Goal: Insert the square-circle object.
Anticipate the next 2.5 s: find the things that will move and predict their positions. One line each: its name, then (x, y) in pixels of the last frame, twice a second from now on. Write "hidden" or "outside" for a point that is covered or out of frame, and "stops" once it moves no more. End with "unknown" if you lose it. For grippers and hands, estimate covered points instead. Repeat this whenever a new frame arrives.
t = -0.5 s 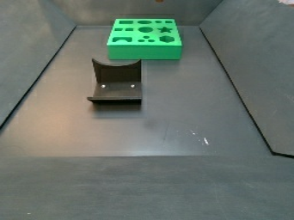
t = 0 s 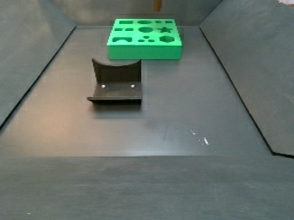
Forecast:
brown two-pronged square-circle peg: (158, 5) (158, 6) (159, 8) (159, 9) (164, 10) (166, 10)

